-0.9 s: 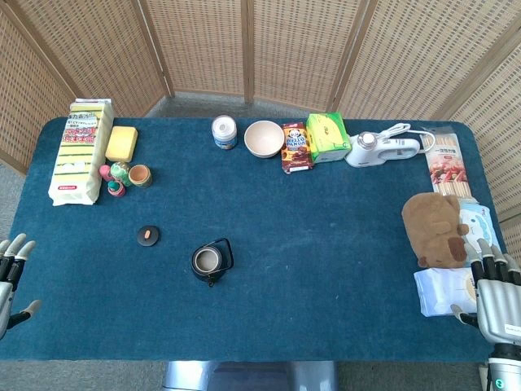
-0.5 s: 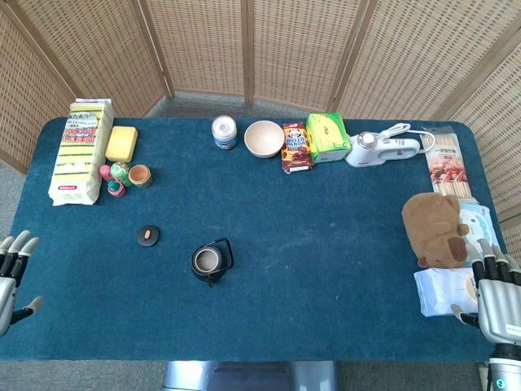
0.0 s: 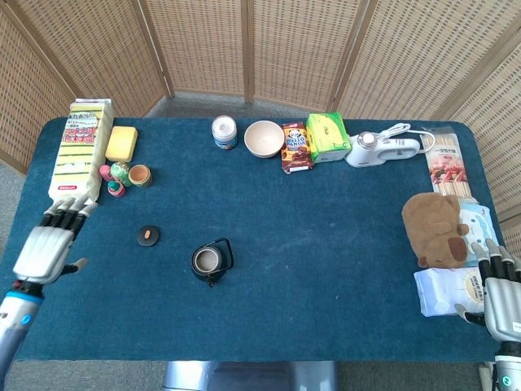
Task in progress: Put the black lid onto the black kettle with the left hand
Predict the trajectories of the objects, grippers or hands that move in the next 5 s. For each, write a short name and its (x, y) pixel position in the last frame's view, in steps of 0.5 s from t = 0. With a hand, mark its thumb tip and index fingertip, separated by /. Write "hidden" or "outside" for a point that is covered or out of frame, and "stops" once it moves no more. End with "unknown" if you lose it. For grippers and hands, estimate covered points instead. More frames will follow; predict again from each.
black round lid: (148, 235) (148, 235) (148, 235) (148, 235) (148, 235) (147, 236) (146, 236) (150, 236) (175, 251) (195, 259) (204, 259)
left robot hand: (85, 261)/(96, 204) (114, 243)/(129, 200) (134, 244)/(149, 206) (146, 236)/(155, 213) (146, 237)/(155, 217) (145, 237)/(154, 220) (145, 237)/(155, 219) (150, 236)/(160, 215) (175, 251)/(187, 230) (194, 258)/(207, 239) (202, 258)/(213, 238)

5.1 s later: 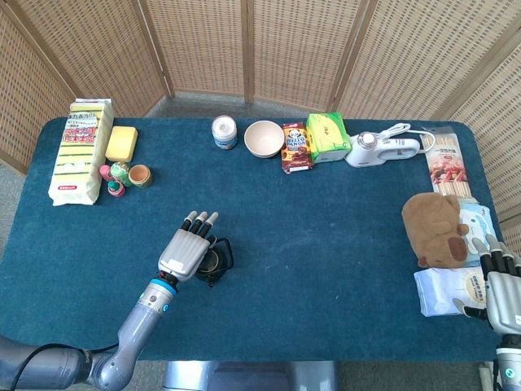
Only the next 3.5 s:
left robot hand: (203, 258)/(214, 238) (204, 258)/(216, 239) (206, 258)/(217, 238) (200, 259)/(221, 226) (199, 257)/(219, 222) (195, 258)/(216, 226) (170, 253)/(193, 204) (93, 263)/(93, 204)

